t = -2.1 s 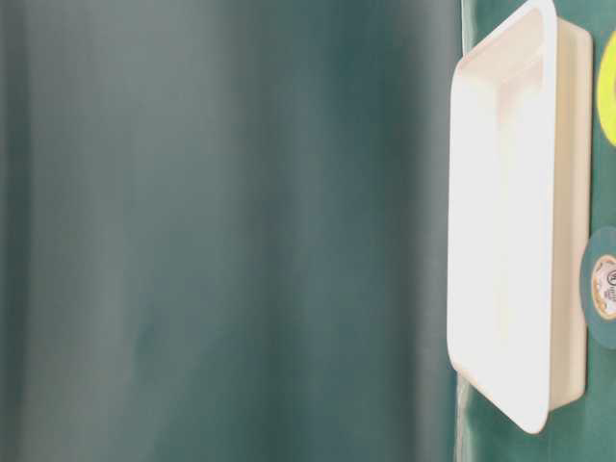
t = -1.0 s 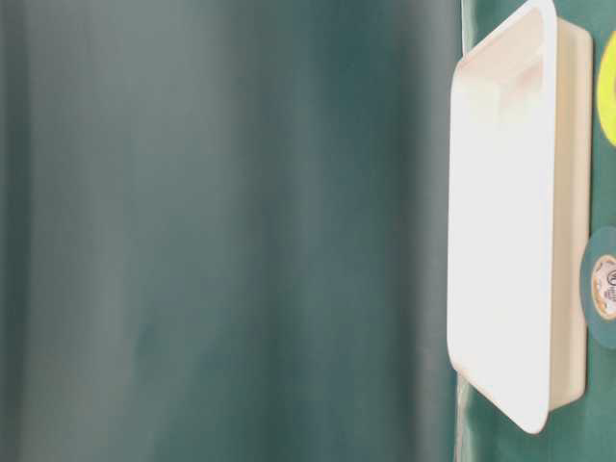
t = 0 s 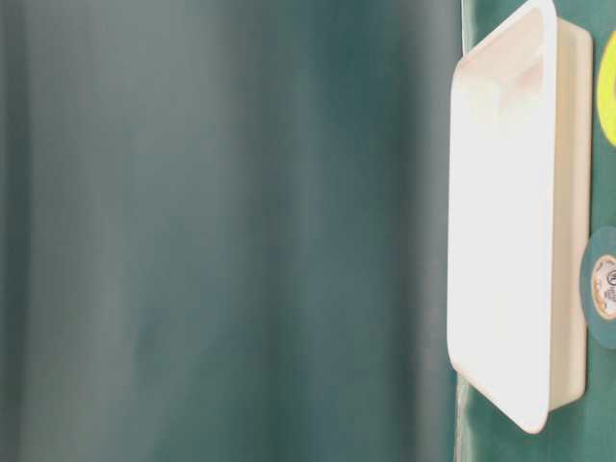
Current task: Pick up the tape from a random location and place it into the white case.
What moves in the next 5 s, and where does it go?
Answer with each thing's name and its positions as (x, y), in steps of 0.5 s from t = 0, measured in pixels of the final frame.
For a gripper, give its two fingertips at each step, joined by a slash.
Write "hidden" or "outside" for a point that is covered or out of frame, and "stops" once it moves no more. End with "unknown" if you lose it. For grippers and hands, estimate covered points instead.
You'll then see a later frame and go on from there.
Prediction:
left gripper: outside outside (57, 346)/(132, 303) (52, 134)/(127, 129) (114, 68)/(156, 72) (257, 71)/(228, 52) (301, 72)/(274, 54) (344, 72)/(320, 55) (361, 72)/(338, 56) outside outside

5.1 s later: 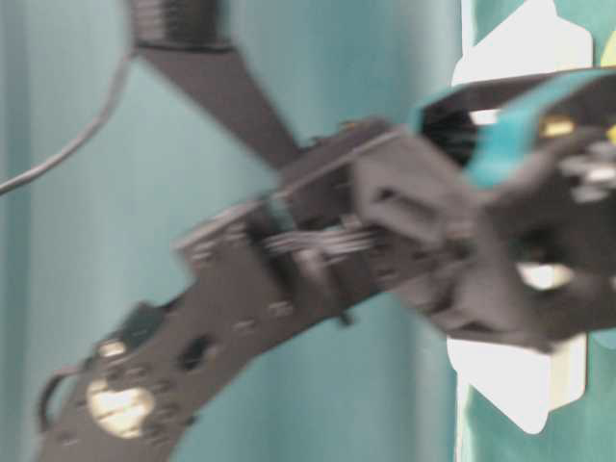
white tape roll: hidden hidden hidden hidden hidden (421, 113) (319, 121) (216, 129) (169, 136) (199, 153) (236, 205)
left gripper: outside outside outside outside outside (469, 120)/(446, 119) (351, 132)/(336, 128) (233, 143)/(225, 136) (178, 149)/(173, 142) (211, 157)/(204, 155) (245, 197)/(241, 201)

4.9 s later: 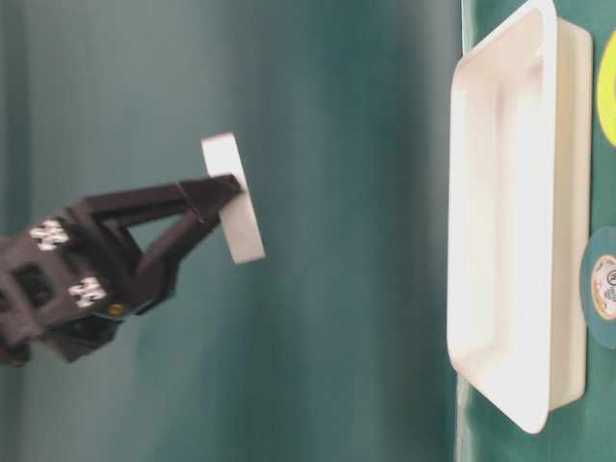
white tape roll: (233, 198) (247, 232) (249, 232) (252, 234) (303, 236) (368, 238) (433, 240) (478, 236) (512, 236) stops
left gripper: (242, 191)/(238, 194) (258, 220)/(253, 224) (260, 220)/(255, 224) (262, 224)/(257, 227) (316, 225)/(310, 228) (384, 225)/(376, 229) (453, 226)/(442, 231) (502, 222)/(487, 228) (508, 217)/(483, 230) (490, 221)/(466, 234) (371, 227)/(355, 247)

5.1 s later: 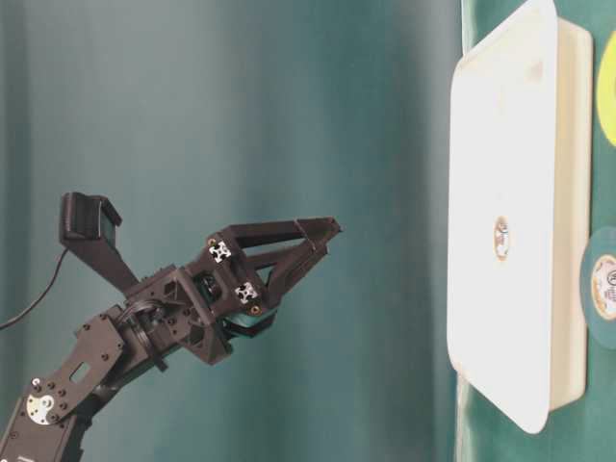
left gripper: (341, 229)/(327, 250) (358, 218)/(343, 229) (295, 278)/(290, 290) (229, 342)/(234, 362) outside outside outside outside outside outside outside
right gripper: outside outside outside outside outside outside outside outside outside (272, 6)/(254, 62) (311, 17)/(291, 70)

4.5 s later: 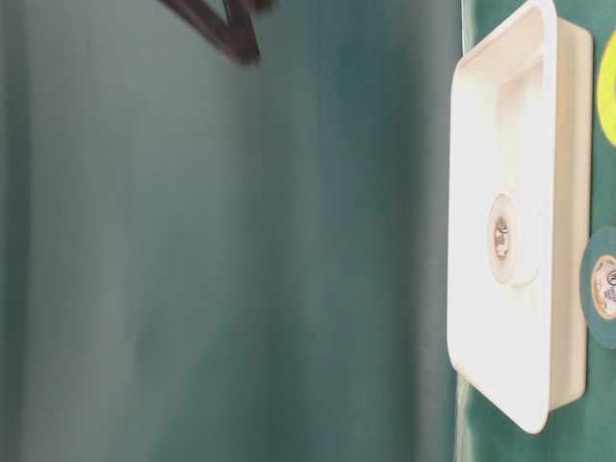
yellow tape roll: (611, 90) (611, 90) (611, 90) (611, 90) (611, 90) (611, 90) (611, 90) (611, 90) (611, 90) (611, 95) (592, 99)
right gripper: (271, 6)/(254, 62) (311, 17)/(291, 70) (350, 28)/(327, 79) (389, 39)/(363, 87) (395, 41)/(368, 89) (425, 36)/(393, 83) (495, 32)/(462, 77) (556, 45)/(539, 84) (614, 58)/(614, 91) (614, 74)/(614, 95) (614, 80)/(595, 99)

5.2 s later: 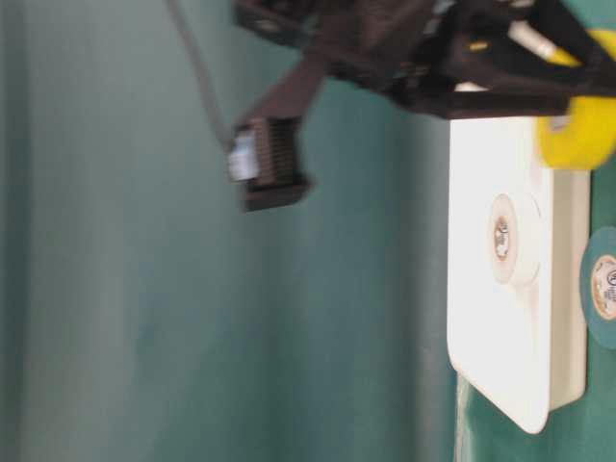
yellow tape roll: (581, 100) (420, 96) (326, 85) (274, 71) (266, 68) (266, 67) (280, 89) (288, 105) (286, 108) (286, 113) (287, 118)
right gripper: (614, 79)/(582, 101) (444, 78)/(417, 96) (345, 68)/(322, 86) (290, 53)/(271, 74) (281, 48)/(263, 70) (281, 48)/(263, 70) (297, 79)/(280, 91) (306, 105)/(292, 108) (303, 115)/(291, 114) (302, 120)/(291, 119) (303, 124)/(292, 123)

